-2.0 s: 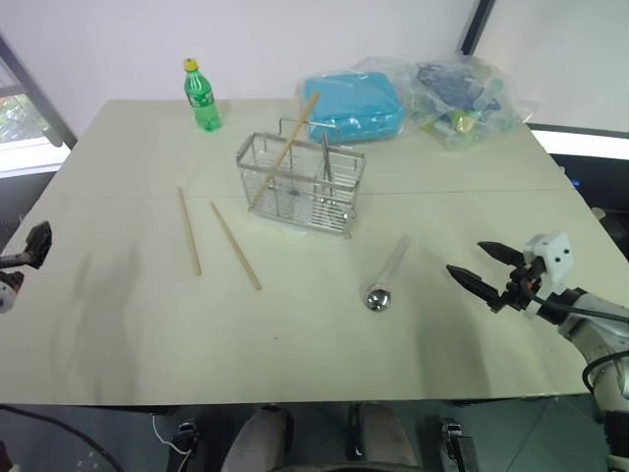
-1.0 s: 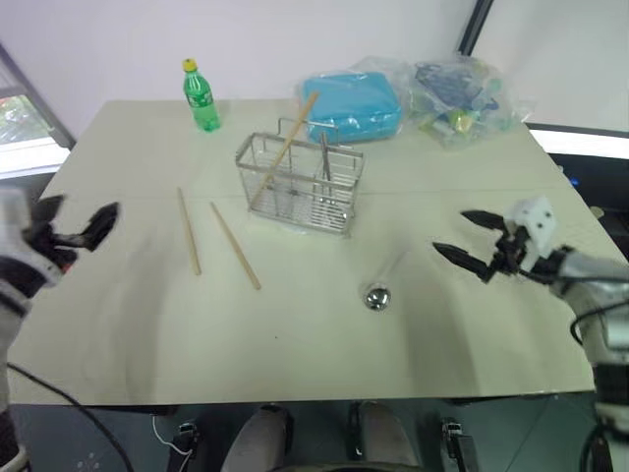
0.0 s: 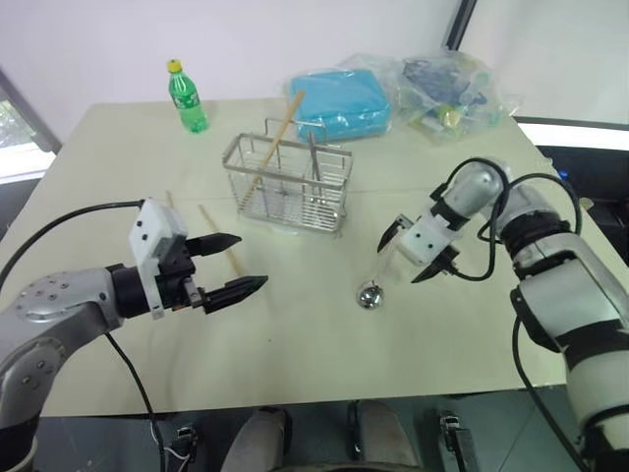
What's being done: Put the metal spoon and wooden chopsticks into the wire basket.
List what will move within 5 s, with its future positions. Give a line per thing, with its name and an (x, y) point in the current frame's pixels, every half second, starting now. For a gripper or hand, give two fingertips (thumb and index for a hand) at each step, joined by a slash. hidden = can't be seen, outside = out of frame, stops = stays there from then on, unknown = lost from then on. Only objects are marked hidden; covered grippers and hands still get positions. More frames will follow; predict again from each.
metal spoon: (384, 276) (376, 272) (365, 267) (354, 262) (333, 79) (328, 90) (335, 179) stops
left gripper: (243, 238)/(268, 277) (238, 227)/(266, 265) (231, 214)/(262, 251) (225, 202)/(258, 238) (204, 164)/(239, 200) (211, 158)/(246, 194) (191, 144)/(229, 176) (107, 143)/(153, 147) (119, 207)/(157, 208) (157, 219)/(186, 216) (174, 222)/(181, 221)
right gripper: (377, 253)/(411, 283) (367, 259)/(393, 281) (356, 260)/(372, 273) (346, 261)/(350, 265) (329, 69)/(326, 77) (327, 78)/(324, 82) (353, 95)/(326, 100) (369, 79)/(355, 107) (349, 223)/(349, 260) (348, 231)/(344, 265) (351, 226)/(344, 259)

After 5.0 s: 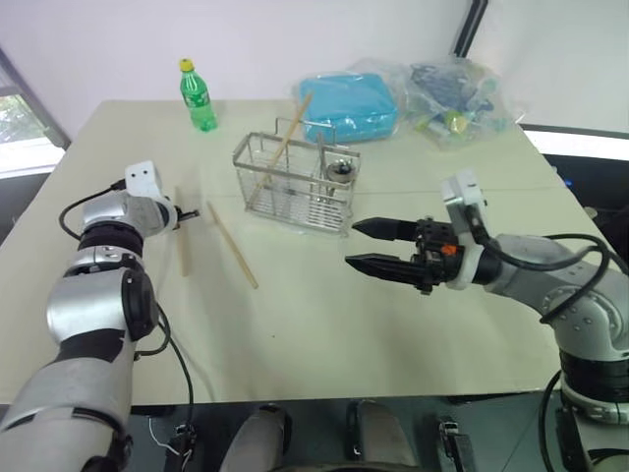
wooden chopstick: (181, 231) (137, 98) (197, 70) (261, 88) (272, 139) stops
wooden chopstick: (234, 246) (234, 246) (234, 246) (234, 246) (234, 246) (234, 246) (234, 246) (234, 246) (213, 247) (110, 62) (243, 77)
left gripper: (174, 222)/(181, 221) (113, 69)/(120, 67) (176, 35)/(183, 34) (249, 44)/(263, 43) (220, 73)/(266, 72) (171, 148)/(210, 156) (189, 189)/(223, 191) (211, 222)/(228, 219) (202, 221)/(209, 219) (65, 12)/(73, 10) (230, 17)/(237, 16)
right gripper: (351, 226)/(344, 259) (355, 225)/(347, 255) (362, 221)/(352, 248) (370, 213)/(357, 239) (374, 206)/(361, 230) (375, 207)/(363, 234) (368, 216)/(356, 244) (362, 223)/(351, 251) (366, 220)/(355, 249) (366, 219)/(355, 248) (370, 214)/(358, 242)
human hand: outside outside outside outside outside outside outside outside (617, 187)/(612, 182) (621, 190)/(616, 185) (605, 175)/(598, 171)

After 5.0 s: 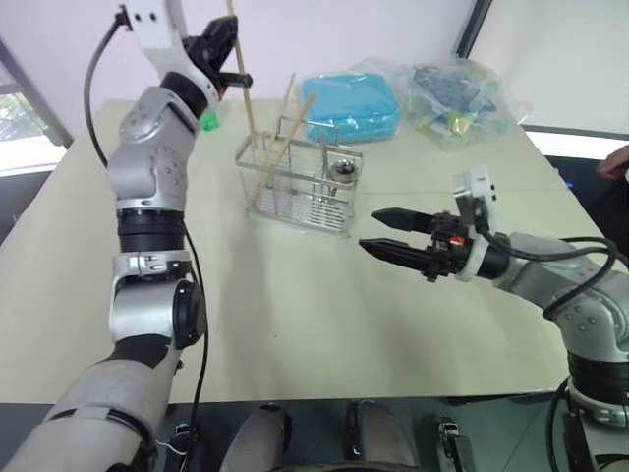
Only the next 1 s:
wooden chopstick: (243, 77) (268, 134) (264, 138)
left gripper: (230, 17)/(237, 16) (261, 70)/(288, 75) (185, 88)/(231, 117)
right gripper: (370, 214)/(358, 242) (376, 212)/(363, 239) (403, 203)/(387, 229)
human hand: (605, 175)/(598, 171) (584, 155)/(574, 153) (591, 168)/(582, 165)

